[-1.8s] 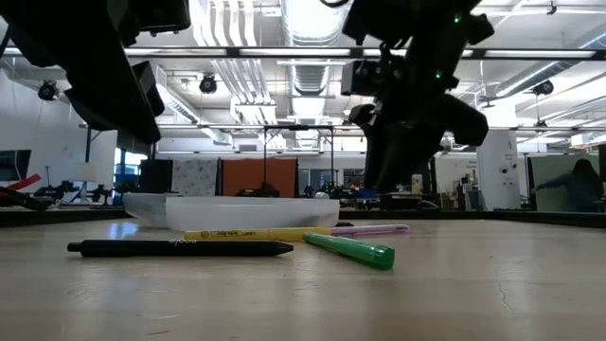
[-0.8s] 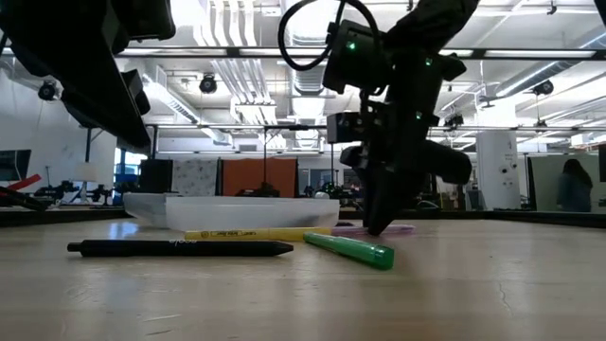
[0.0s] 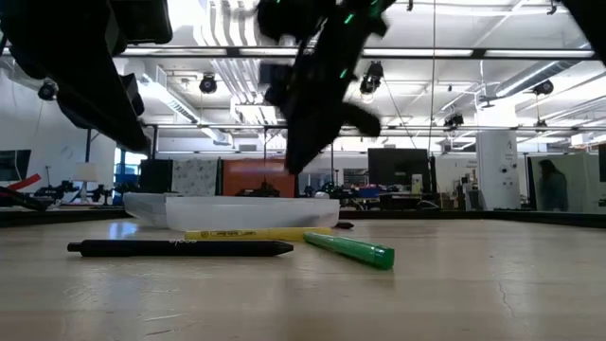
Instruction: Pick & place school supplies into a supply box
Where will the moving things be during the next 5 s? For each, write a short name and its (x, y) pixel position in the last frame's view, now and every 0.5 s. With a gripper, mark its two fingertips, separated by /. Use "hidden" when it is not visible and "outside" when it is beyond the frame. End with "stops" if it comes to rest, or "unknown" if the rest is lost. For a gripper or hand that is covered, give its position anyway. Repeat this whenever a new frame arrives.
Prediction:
pink pen: (282, 170) (265, 186) hidden hidden hidden hidden hidden hidden hidden hidden hidden
robot's left gripper: (141, 145)/(134, 126) (125, 149)/(119, 132) (149, 131)/(138, 112) (166, 181)/(154, 172) (173, 254)/(162, 260) (181, 186)/(181, 184) (248, 150)/(250, 149) (229, 176)/(234, 171) (219, 134)/(223, 127) (188, 133)/(192, 126) (193, 131)/(198, 124)
robot's right gripper: (291, 171)/(290, 170) (259, 187)/(256, 184) (308, 152)/(301, 150) (402, 144)/(392, 143) (435, 136)/(424, 137) (416, 133)/(410, 131) (392, 146)/(399, 146) (336, 160)/(351, 164) (324, 203)/(340, 202) (303, 208)/(320, 209) (315, 220)/(333, 219)

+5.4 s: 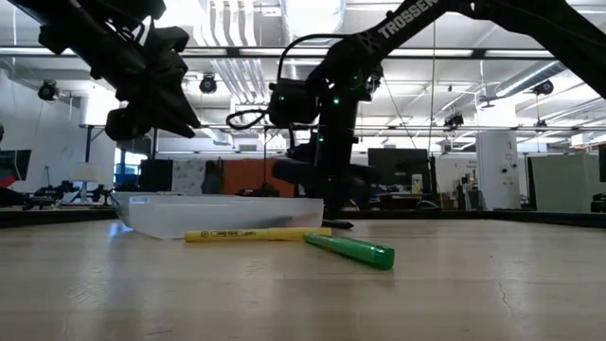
slim black pen: (305, 224) (278, 192) (243, 170) (236, 208) (236, 212) stops
robot's left gripper: (193, 134)/(198, 127) (162, 129)/(166, 122) (155, 101)/(159, 93) (158, 113)/(162, 105) (195, 93)/(196, 83) (243, 133)/(242, 128) (277, 206)/(275, 206) (280, 200)/(279, 204) (285, 215)/(288, 219) (281, 220)/(282, 224) (262, 240)/(261, 243)
robot's right gripper: (322, 236)/(331, 234) (291, 168)/(291, 168) (237, 165)/(237, 165) (242, 170)/(244, 165) (323, 173)/(327, 170) (403, 160)/(408, 163) (453, 175)/(459, 178) (467, 179)/(472, 182) (462, 184)/(467, 187) (458, 183)/(464, 187) (449, 183)/(457, 186)

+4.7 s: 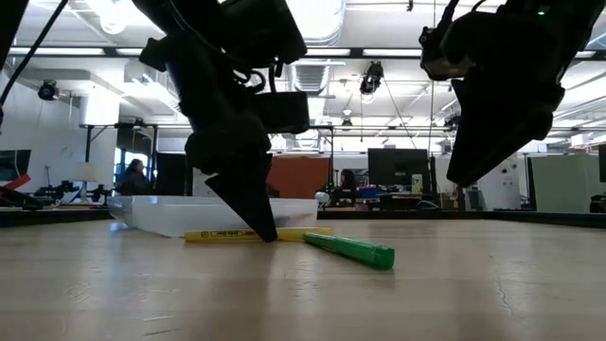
yellow highlighter: (258, 234) (264, 233) (261, 182) (229, 161) hidden hidden hidden hidden hidden hidden hidden
green highlighter: (349, 249) (362, 252) (366, 254) (366, 254) (366, 254) (366, 254) (362, 253) (356, 238) (300, 196) (244, 154) hidden
robot's left gripper: (269, 232)/(270, 237) (267, 239)/(267, 240) (300, 163)/(300, 163) (235, 164)/(237, 163) (209, 180)/(222, 173) (193, 133)/(202, 123) (123, 105)/(125, 85) (79, 111)/(76, 88) (30, 146)/(24, 125) (62, 132)/(65, 107) (110, 104)/(120, 78)
robot's right gripper: (453, 182)/(461, 186) (448, 183)/(456, 186) (449, 183)/(456, 186) (443, 180)/(451, 185) (392, 127)/(402, 145) (341, 186)/(364, 196) (348, 287)/(377, 285) (350, 237)/(353, 237) (255, 105)/(256, 105) (252, 145)/(251, 144) (244, 139)/(242, 136)

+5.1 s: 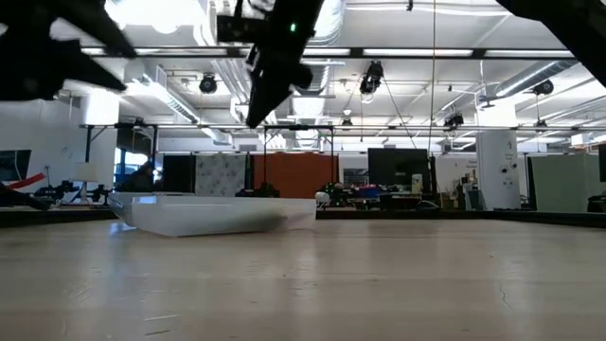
robot's left gripper: (124, 87)/(134, 60) (207, 4)/outside (230, 7)/outside (178, 29)/(174, 7) (149, 75)/(143, 56) (133, 132)/(134, 119) (132, 143)/(133, 131) (146, 133)/(150, 120) (147, 142)/(153, 131) (146, 156)/(153, 146) (143, 169)/(151, 161)
robot's right gripper: (249, 129)/(248, 127) outside outside outside/(443, 1) outside (472, 41)/(467, 52) (474, 89)/(471, 98) (482, 75)/(479, 83) (476, 80)/(473, 88) stops

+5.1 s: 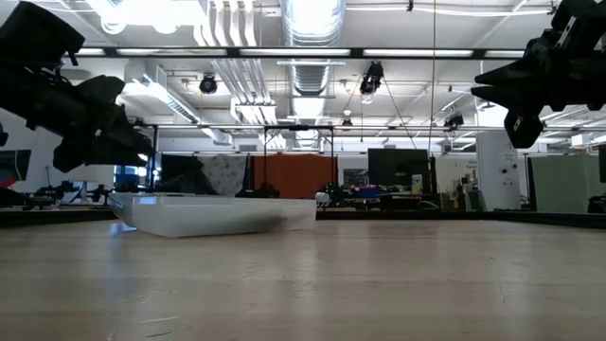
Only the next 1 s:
robot's left gripper: (142, 171)/(150, 164) (139, 180)/(147, 175) (138, 183)/(146, 178)

